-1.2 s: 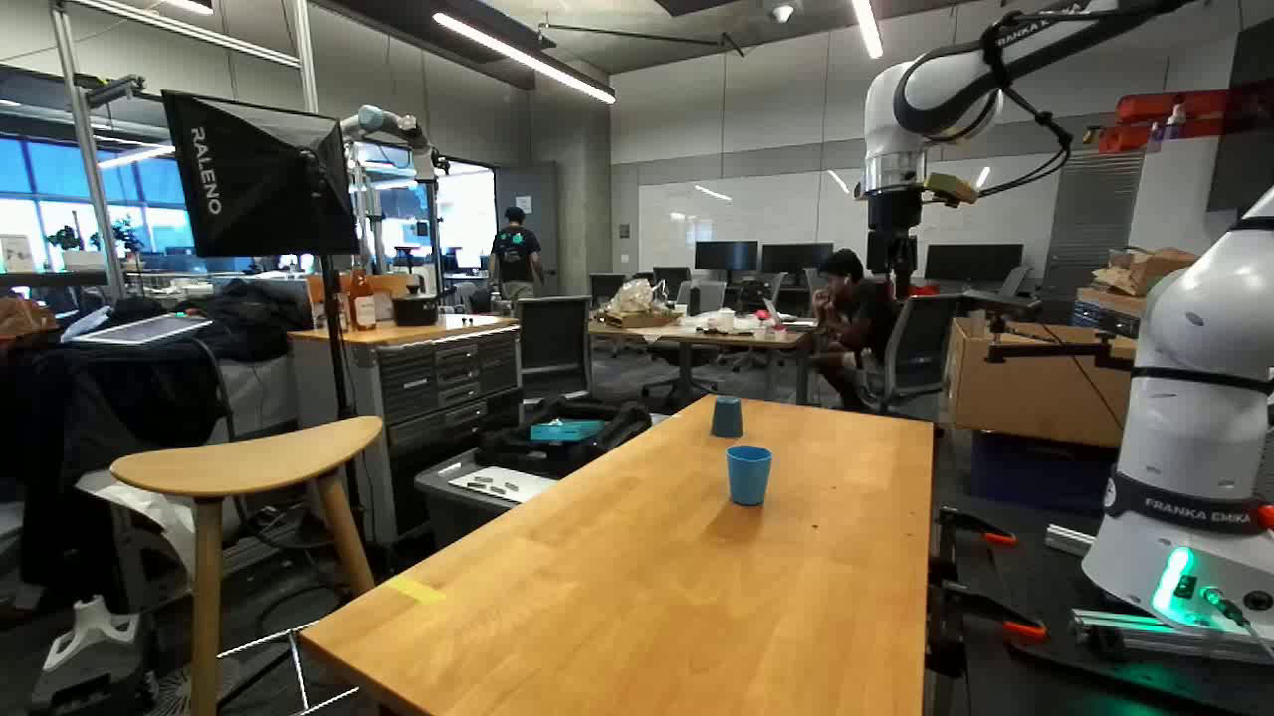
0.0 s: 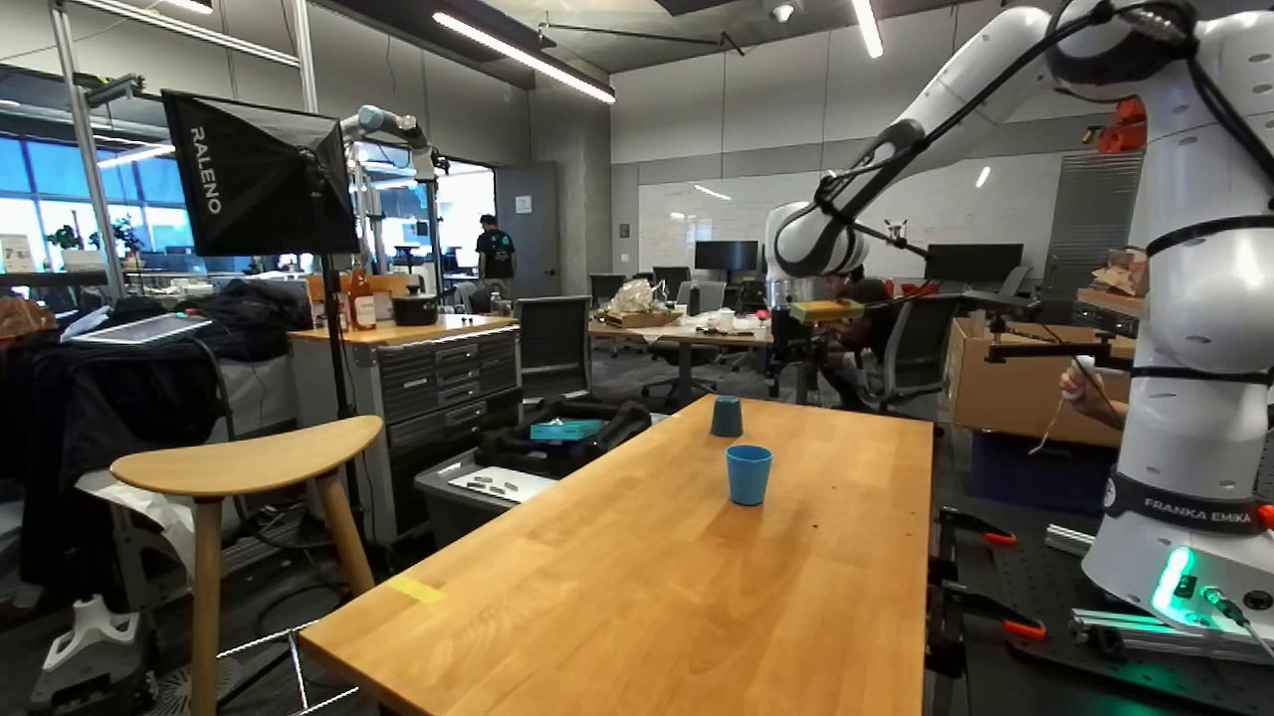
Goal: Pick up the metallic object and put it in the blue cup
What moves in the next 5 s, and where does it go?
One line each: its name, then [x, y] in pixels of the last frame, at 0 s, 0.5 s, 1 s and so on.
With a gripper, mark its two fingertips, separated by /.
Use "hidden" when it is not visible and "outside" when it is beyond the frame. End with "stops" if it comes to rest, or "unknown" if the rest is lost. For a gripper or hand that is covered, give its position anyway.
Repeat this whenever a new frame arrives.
gripper: [812, 389]/[777, 396] [770, 436]/[734, 443] [767, 456]/[730, 464] [769, 459]/[740, 466] [764, 458]/[751, 461] [758, 432]/[745, 435] [768, 417]/[756, 419] [771, 430]/[760, 430] [764, 432]/[753, 430] [764, 441]/[753, 438] [756, 453]/[745, 450]

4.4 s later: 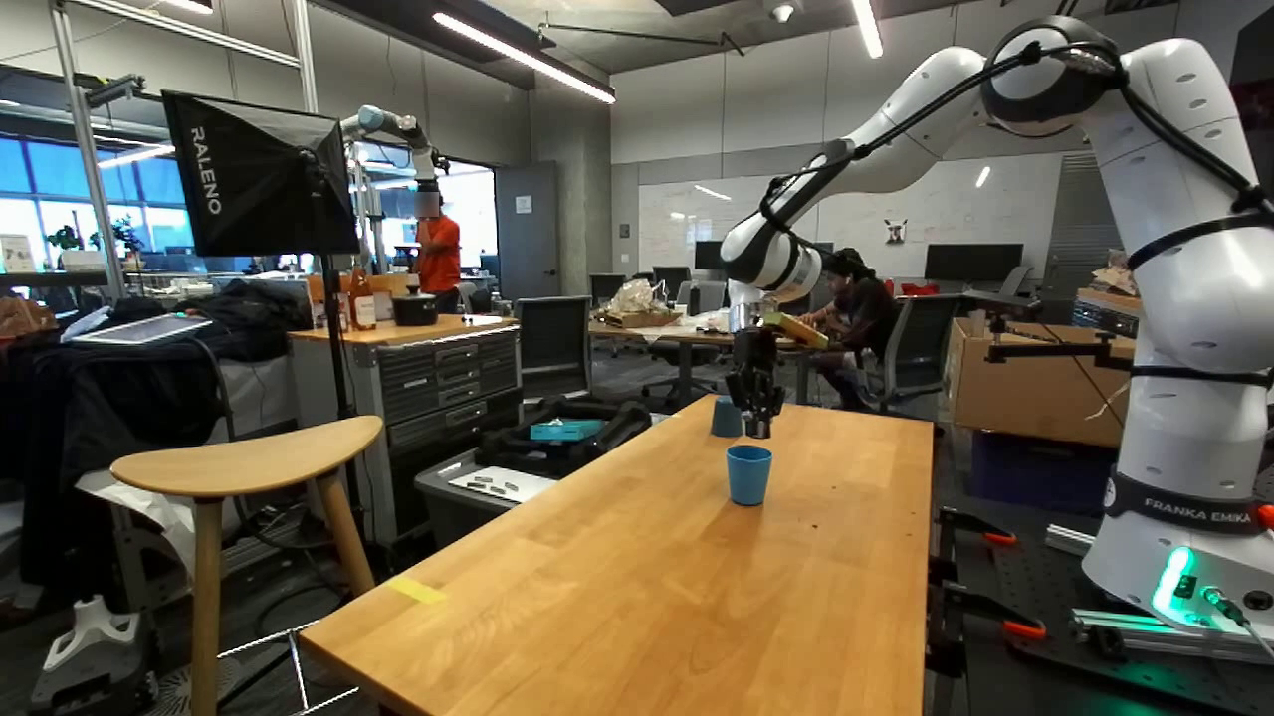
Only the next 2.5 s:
gripper: [766, 438]/[755, 435] [757, 452]/[747, 449] [760, 450]/[738, 443] [768, 415]/[761, 414] [777, 361]/[772, 363] [768, 336]/[752, 342]

